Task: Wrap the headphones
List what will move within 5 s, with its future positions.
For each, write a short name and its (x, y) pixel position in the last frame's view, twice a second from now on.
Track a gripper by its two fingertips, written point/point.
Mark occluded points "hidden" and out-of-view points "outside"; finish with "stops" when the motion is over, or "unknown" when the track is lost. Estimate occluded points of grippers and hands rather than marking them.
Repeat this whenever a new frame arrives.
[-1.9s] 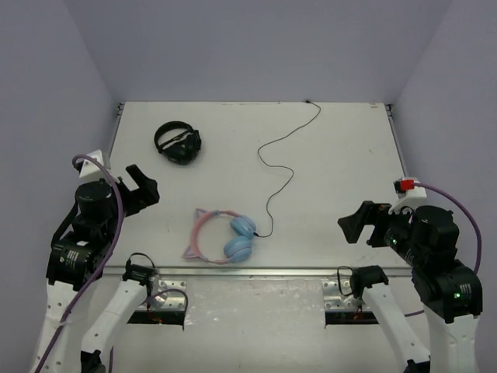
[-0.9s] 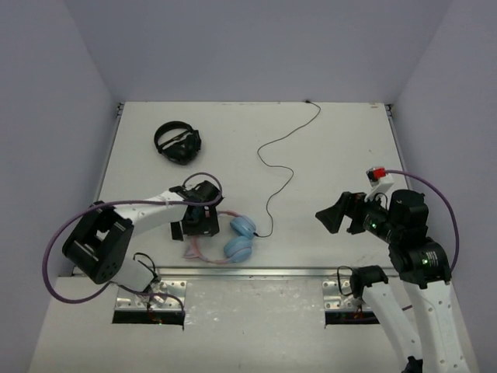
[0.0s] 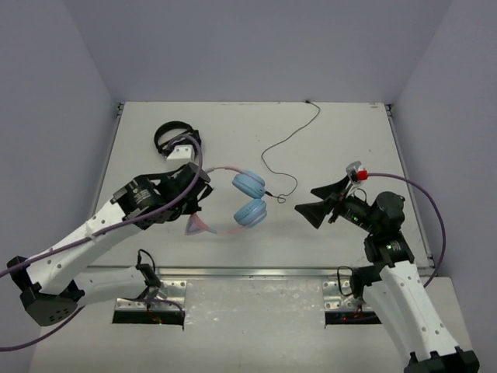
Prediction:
pink and blue cat-ear headphones with black cable: (230, 200) (227, 176) (225, 167) (227, 161) (241, 189) (252, 210) (262, 229) (262, 222) (262, 209) (232, 145) (205, 94)
robot's left gripper: (190, 201)/(191, 201) (183, 175)/(184, 175) (182, 168)/(183, 168) (185, 160)/(187, 160) (199, 172)/(200, 172) (240, 199)/(241, 199) (243, 206)/(244, 207) (236, 198)/(237, 199) (232, 182)/(233, 183) (205, 138)/(206, 139) (171, 101)/(173, 100)
robot's right gripper: (295, 206)/(309, 191) (269, 207)/(279, 186) (277, 189)/(294, 168) (274, 174)/(274, 173) (309, 165)/(309, 165) (272, 185)/(272, 185) (283, 169)/(283, 169) (281, 177)/(281, 177) (256, 190)/(262, 183) (232, 195)/(234, 191) (238, 229)/(238, 229)

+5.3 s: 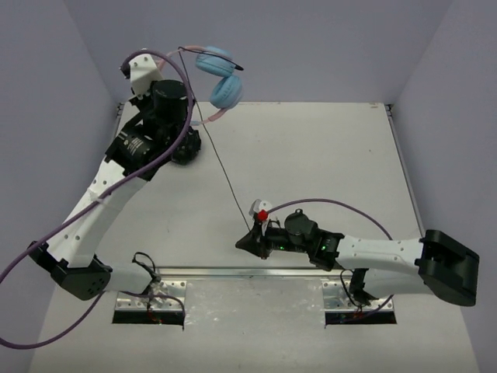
pink and blue cat-ear headphones with black cable: (199, 84) (209, 112) (223, 136) (245, 160) (262, 183) (260, 177) (254, 168) (243, 139) (235, 108) (233, 103) (239, 138)
robot's left gripper: (156, 98)/(157, 98) (160, 120)/(161, 119) (185, 136)/(186, 136) (221, 148)/(222, 148) (238, 159)/(239, 160) (225, 154)/(226, 155) (220, 149)/(222, 149) (205, 130)/(207, 130) (194, 113)/(196, 113) (186, 108)/(188, 107) (203, 141)/(205, 141)
robot's right gripper: (235, 245)/(235, 245) (237, 239)/(237, 239) (246, 195)/(246, 195) (273, 138)/(273, 138) (307, 114)/(307, 114) (307, 128)/(307, 128) (293, 137)/(293, 137) (269, 156)/(270, 156) (249, 201)/(249, 201) (241, 213)/(241, 213) (236, 192)/(236, 192)

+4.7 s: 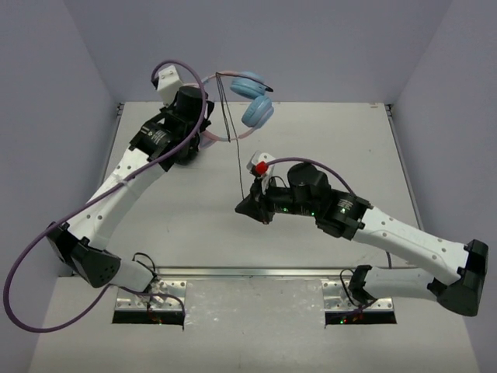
pink and blue cat-ear headphones with black cable: (232, 106) (244, 165) (251, 194) (255, 213) (254, 210) (253, 206) (256, 204) (259, 201) (254, 204) (252, 207) (254, 209)
robot's left gripper: (192, 116)/(193, 115) (216, 162)/(217, 162) (223, 204)/(224, 205) (228, 202)/(229, 202) (227, 197)/(228, 198) (225, 196)/(226, 197) (228, 186)/(230, 187) (235, 178)/(236, 178) (224, 179)/(225, 180) (227, 188)/(228, 189) (229, 192)/(230, 193)
robot's right gripper: (236, 209)/(236, 209) (244, 177)/(244, 177) (255, 185)/(255, 185) (259, 179)/(259, 179) (261, 174)/(261, 174) (270, 171)/(271, 169) (276, 169)/(279, 163) (291, 158)/(304, 149) (292, 141)/(317, 139) (254, 170)/(276, 167) (251, 176)/(267, 173)

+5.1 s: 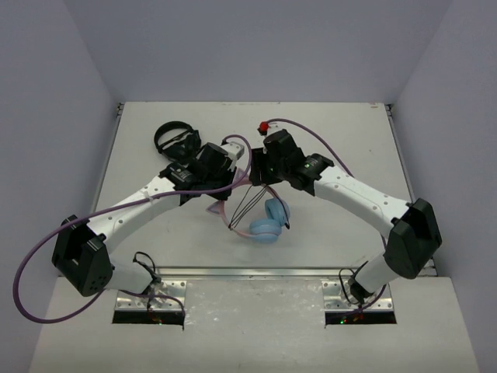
pink and blue cat-ear headphones with black cable: (254, 210) (254, 210) (254, 209) (251, 207) (249, 201) (249, 200) (249, 200) (247, 198) (250, 195) (251, 199) (251, 200)
robot's left gripper: (229, 192)/(230, 193) (229, 192)/(230, 193) (228, 192)/(229, 192) (226, 190)/(227, 191) (221, 184)/(223, 185) (221, 184)/(222, 184) (221, 183)/(222, 184) (219, 182)/(220, 183) (221, 180)/(222, 181) stops
robot's right gripper: (252, 177)/(266, 174) (259, 177)/(269, 174) (260, 178)/(273, 174) (242, 179)/(255, 175) (245, 181)/(252, 179) (241, 180)/(250, 177) (239, 174)/(248, 173) (241, 175)/(242, 175) (255, 174)/(255, 174) (258, 168)/(263, 169) (269, 155)/(280, 157)

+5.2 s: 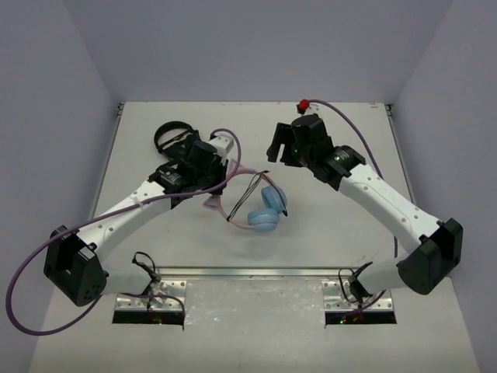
pink and blue cat-ear headphones with black cable: (251, 200) (249, 204) (260, 205) (281, 207) (307, 206) (326, 212) (338, 218) stops
robot's left gripper: (223, 183)/(225, 184) (225, 185)/(226, 185) (238, 186)/(239, 187) (265, 186)/(266, 187) (304, 177)/(304, 178) (329, 188)/(329, 188) (331, 166)/(341, 189) (224, 106)/(255, 108) (109, 166)/(144, 155) (113, 187)/(145, 179) (121, 185)/(152, 179)
robot's right gripper: (269, 152)/(291, 155) (284, 199)/(309, 193) (290, 217)/(313, 208) (305, 225)/(325, 209) (307, 238)/(325, 222) (312, 247)/(329, 233) (310, 249)/(328, 237) (336, 211)/(366, 205) (381, 207)/(419, 202) (391, 226)/(428, 221) (378, 225)/(414, 220)

